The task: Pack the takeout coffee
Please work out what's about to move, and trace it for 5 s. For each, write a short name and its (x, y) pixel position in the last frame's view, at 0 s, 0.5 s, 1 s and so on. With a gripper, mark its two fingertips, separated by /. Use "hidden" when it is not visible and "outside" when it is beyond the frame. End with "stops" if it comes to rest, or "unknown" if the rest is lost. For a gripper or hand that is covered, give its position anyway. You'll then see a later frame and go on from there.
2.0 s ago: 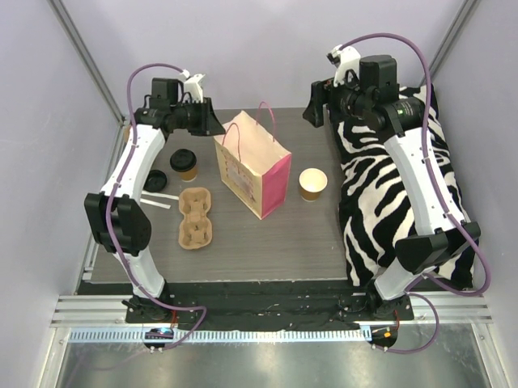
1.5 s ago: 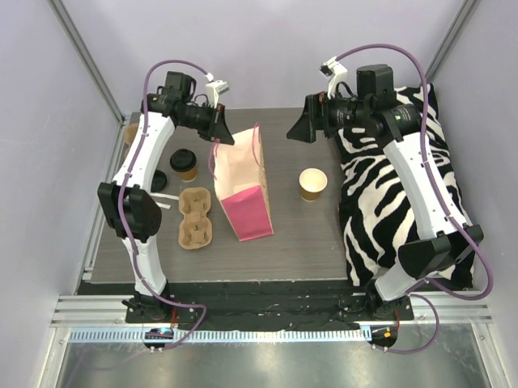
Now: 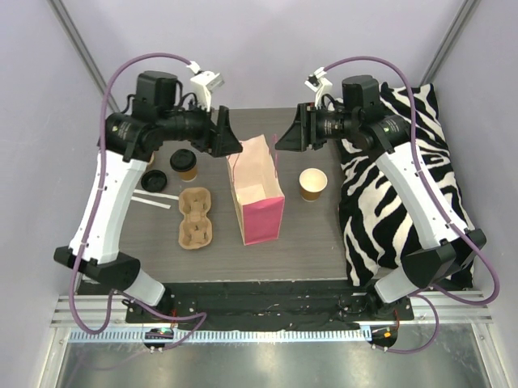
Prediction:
pink and tan paper bag: (256, 191) (252, 191) (238, 192) (242, 195) (235, 205) (231, 205) (226, 206) (217, 210) (222, 210) (220, 210) (231, 211)
brown pulp cup carrier: (195, 218) (195, 218) (195, 218) (194, 219) (180, 227) (172, 232) stops
robot's left gripper: (227, 139)/(243, 148) (241, 146)/(245, 148) (203, 162)/(203, 162) (209, 166)/(210, 166) (197, 163)/(198, 162) (192, 183)/(192, 183) (195, 190)/(195, 190) (208, 196)/(208, 196) (225, 195)/(225, 195) (221, 196)/(222, 196) (231, 199)/(231, 198)
robot's right gripper: (276, 146)/(285, 143) (275, 146)/(280, 144) (288, 160)/(288, 160) (296, 172)/(296, 172) (298, 176)/(298, 176) (297, 179)/(297, 179) (280, 185)/(280, 185) (260, 193)/(260, 193) (269, 196)/(269, 196) (253, 205)/(253, 205) (256, 196)/(256, 196)

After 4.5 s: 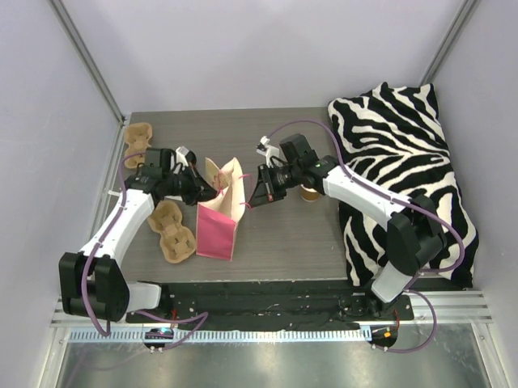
pink and tan paper bag: (220, 210) (232, 210) (247, 208) (246, 205) (246, 205) (245, 205) (245, 205) (245, 205) (242, 205) stops
robot's left gripper: (221, 197)/(221, 196) (234, 199)/(234, 199) (233, 195)/(235, 193) (217, 192)/(229, 181) (203, 178)/(220, 172) (161, 168)/(181, 160) (142, 194)/(163, 184) (134, 206)/(158, 201) (139, 205)/(156, 207) (150, 203)/(159, 206) (153, 205)/(161, 210)
robot's right gripper: (251, 204)/(251, 204) (260, 192)/(260, 192) (274, 185)/(275, 185) (279, 175)/(290, 170) (276, 151)/(292, 138) (245, 142)/(254, 112) (240, 162)/(242, 136) (240, 153)/(240, 152) stops

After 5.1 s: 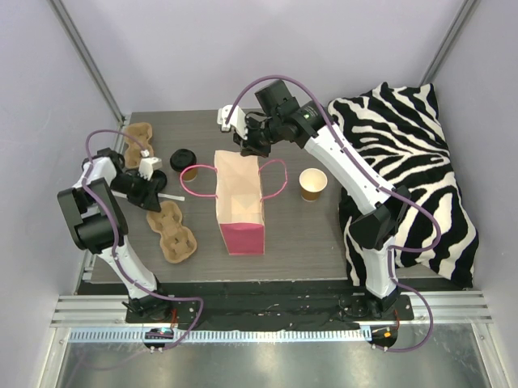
pink and tan paper bag: (240, 202) (241, 202) (247, 192) (251, 193) (252, 193) (254, 197) (256, 200) (254, 202) (250, 206) (246, 213) (248, 218)
brown pulp cup carrier: (172, 232) (171, 221) (157, 174) (173, 127) (190, 128) (203, 159) (229, 172) (240, 167) (245, 169) (247, 205) (250, 223)
robot's left gripper: (153, 206)/(161, 210) (155, 209)/(155, 210) (130, 154)/(130, 154) (126, 104)/(127, 105) (147, 122)/(148, 122) (159, 141)/(159, 141) (195, 150)/(195, 150) (217, 143)/(217, 143) (223, 146)/(224, 146) (237, 175)/(237, 176) (245, 197)/(246, 197)
robot's right gripper: (242, 153)/(242, 153) (244, 154)/(244, 154) (257, 148)/(257, 148) (261, 153)/(261, 153) (259, 153)/(259, 153) (256, 154)/(256, 154) (251, 155)/(251, 155) (253, 153)/(253, 153) (254, 155)/(254, 155) (253, 163)/(253, 163) (254, 170)/(254, 170)

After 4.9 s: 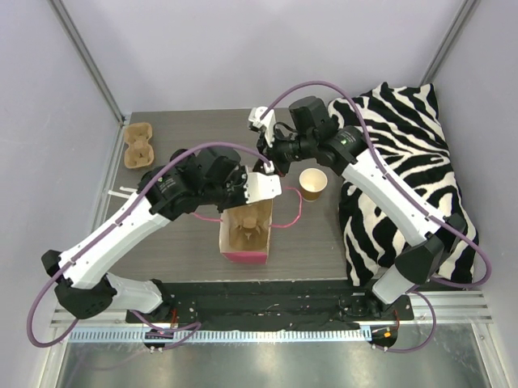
pink and tan paper bag: (246, 217) (249, 222) (248, 226) (245, 227) (244, 223) (244, 221) (253, 213) stops
brown pulp cup carrier: (248, 221) (252, 228) (253, 231) (253, 230) (251, 230) (250, 224) (255, 222) stops
robot's left gripper: (244, 194)/(244, 195) (245, 200)/(245, 201) (247, 207)/(247, 207) (247, 206)/(248, 211) (244, 198)/(247, 211) (244, 185)/(248, 208) (198, 140)/(218, 158) (163, 136)/(190, 139) (169, 151)/(192, 152) (169, 156)/(192, 158) (170, 155)/(192, 157)
robot's right gripper: (254, 169)/(254, 169) (254, 175)/(254, 175) (254, 175)/(254, 175) (256, 174)/(256, 174) (254, 171)/(254, 171) (259, 166)/(259, 166) (270, 171)/(270, 171) (276, 170)/(276, 170) (278, 168)/(278, 168) stops

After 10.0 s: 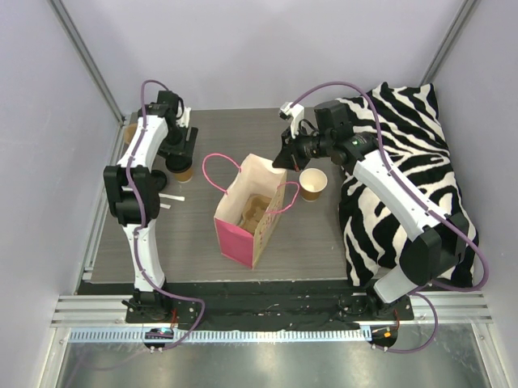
pink and tan paper bag: (250, 210) (250, 210) (250, 211) (254, 210) (257, 211) (258, 212) (258, 225) (258, 227) (258, 227) (257, 226) (250, 220)
brown pulp cup carrier: (253, 221) (253, 221) (253, 221) (258, 219) (259, 219) (258, 222) (259, 231) (258, 233) (258, 234) (258, 233) (248, 226)
coffee cup with black lid: (180, 166) (180, 166) (172, 144) (224, 154) (251, 159) hidden hidden hidden hidden hidden hidden
robot's left gripper: (169, 159)/(189, 162) (169, 159)/(188, 162) (160, 136)/(181, 139) (205, 122)/(225, 141) (252, 181)/(260, 210) (246, 194)/(250, 221) (254, 194)/(258, 221) (254, 190)/(262, 216) (257, 194)/(265, 220) (248, 194)/(258, 217) (245, 199)/(254, 222)
robot's right gripper: (274, 164)/(274, 164) (274, 164)/(274, 164) (275, 163)/(275, 163) (280, 163)/(280, 163) (279, 166)/(279, 166) (273, 178)/(273, 178) (270, 179)/(270, 179) (275, 181)/(279, 171) (270, 185)/(274, 163) (266, 179)/(266, 179) (269, 181)/(269, 181)

